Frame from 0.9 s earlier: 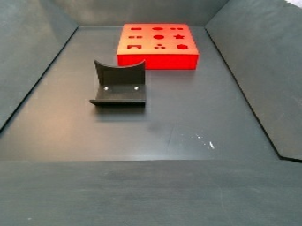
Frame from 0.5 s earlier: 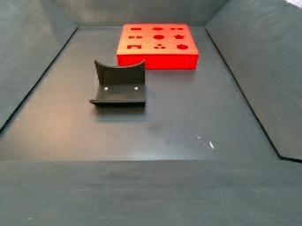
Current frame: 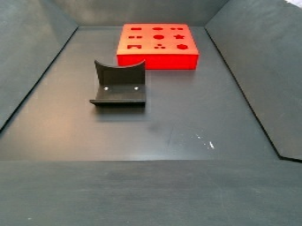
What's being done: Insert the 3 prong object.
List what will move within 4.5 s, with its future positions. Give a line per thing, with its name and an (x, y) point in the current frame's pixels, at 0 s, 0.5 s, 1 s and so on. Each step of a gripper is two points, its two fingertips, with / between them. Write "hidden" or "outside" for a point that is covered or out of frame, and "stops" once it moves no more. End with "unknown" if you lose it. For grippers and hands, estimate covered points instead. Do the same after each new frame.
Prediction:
brown three-prong peg: hidden hidden (163, 1) (156, 8) (155, 12) (158, 17) (161, 22) (162, 25) (163, 29) (164, 32)
robot gripper: outside outside outside outside (145, 7)/(161, 7) (148, 12)/(164, 12) (152, 18)/(167, 18) (153, 22)/(169, 22) (154, 25)/(169, 25) (155, 29)/(170, 29)

